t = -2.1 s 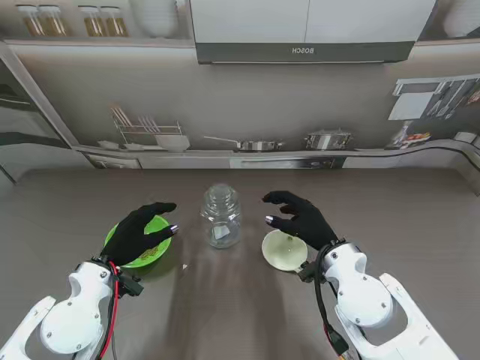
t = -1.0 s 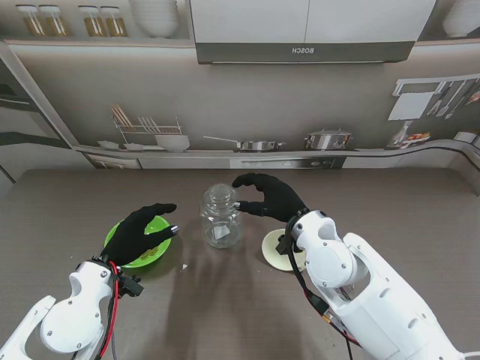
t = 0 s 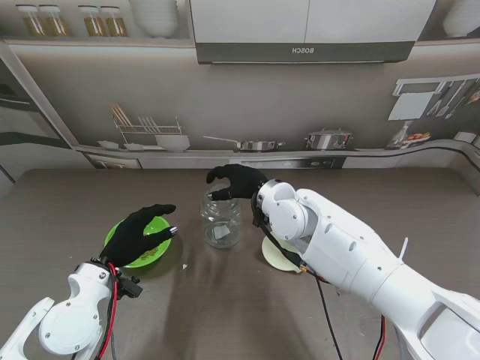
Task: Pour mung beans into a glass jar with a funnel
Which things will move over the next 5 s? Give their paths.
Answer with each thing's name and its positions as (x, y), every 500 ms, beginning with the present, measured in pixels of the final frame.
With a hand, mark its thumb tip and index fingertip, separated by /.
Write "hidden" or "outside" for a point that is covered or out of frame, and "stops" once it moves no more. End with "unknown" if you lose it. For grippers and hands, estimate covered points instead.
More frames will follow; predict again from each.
clear glass jar: (221, 220) (221, 220) (221, 220) (221, 221) (219, 224) (217, 229) (212, 239) (211, 247) (211, 254) (212, 259) (216, 264)
clear glass lid: (221, 198) (221, 198) (221, 198) (220, 199) (217, 203) (214, 208) (208, 219) (206, 227) (207, 235) (209, 241) (213, 244)
right hand: (209, 196)/(207, 182) (205, 204)/(204, 190) (205, 206)/(203, 193) (204, 208)/(200, 194) (203, 212)/(197, 198) (200, 216)/(193, 202) (197, 228)/(187, 213) (197, 237)/(185, 222) (197, 245)/(185, 230) (200, 250)/(187, 236) (205, 255)/(190, 239)

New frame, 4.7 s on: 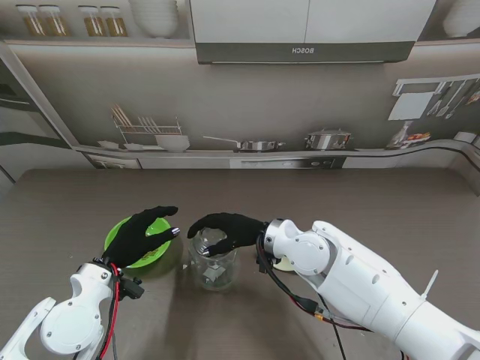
clear glass jar: (214, 262) (217, 265) (221, 268) (226, 271) (229, 273) stops
clear glass lid: (211, 242) (215, 246) (220, 249) (225, 251) (228, 253) stops
right hand: (203, 253)/(188, 237) (207, 257)/(192, 241) (212, 261)/(197, 244) (218, 263)/(202, 247) (222, 265)/(205, 249) (220, 265)/(204, 246) (220, 264)/(205, 242) (221, 266)/(205, 240) (221, 262)/(207, 234) (221, 253)/(209, 224) (223, 257)/(208, 228)

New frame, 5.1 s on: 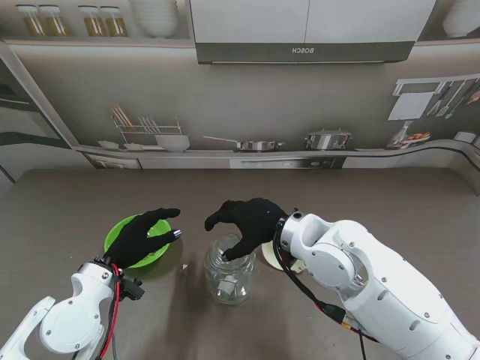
right hand: (223, 258)/(207, 229) (227, 265)/(211, 238) (228, 268)/(212, 242) (227, 268)/(213, 243) (226, 269)/(213, 244) (227, 269)/(213, 245) (226, 269)/(213, 245) (225, 270)/(213, 244) (223, 270)/(214, 242) stops

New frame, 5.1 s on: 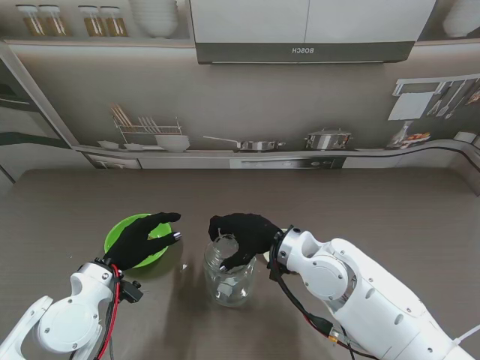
clear glass lid: (227, 251) (226, 245) (242, 232) (271, 220) (306, 215) (336, 225) (353, 237) (357, 245) (356, 250) (361, 254) (358, 256)
right hand: (221, 268)/(214, 240) (219, 260)/(214, 232) (234, 245)/(233, 216) (260, 230)/(263, 205) (293, 222)/(300, 200) (322, 231)/(329, 209) (338, 243)/(347, 223) (342, 251)/(352, 231) (343, 256)/(352, 236) (347, 261)/(355, 240) (349, 263)/(354, 241)

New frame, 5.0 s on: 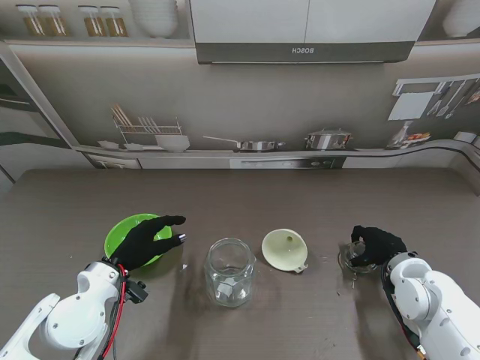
right hand: (349, 263)/(354, 241) (351, 265)/(351, 242) (351, 267)/(348, 241) (352, 268)/(349, 238) (332, 252)/(332, 223) (313, 236)/(316, 209) (300, 238)/(303, 211) (287, 241)/(290, 214) (282, 244)/(283, 218) (282, 238)/(280, 223) (285, 230)/(280, 217)

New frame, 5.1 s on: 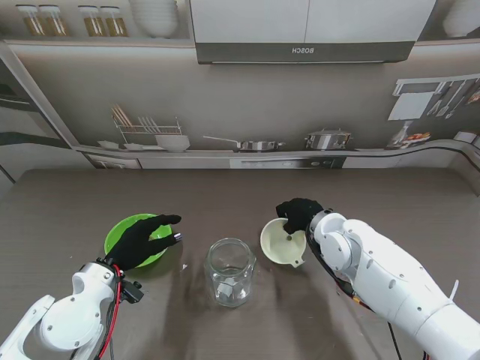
cream plastic funnel: (283, 241) (278, 220) (263, 210) (245, 220) (239, 234) (237, 236) (234, 241) (231, 246) stops
right hand: (285, 229)/(280, 216) (283, 210)/(282, 194) (268, 200)/(269, 182) (249, 208)/(251, 188) (241, 221)/(243, 202) (240, 223)/(242, 202) (237, 228)/(238, 208) (234, 234)/(235, 215) (233, 234)/(233, 215) (233, 227)/(234, 207) (234, 219)/(235, 198)

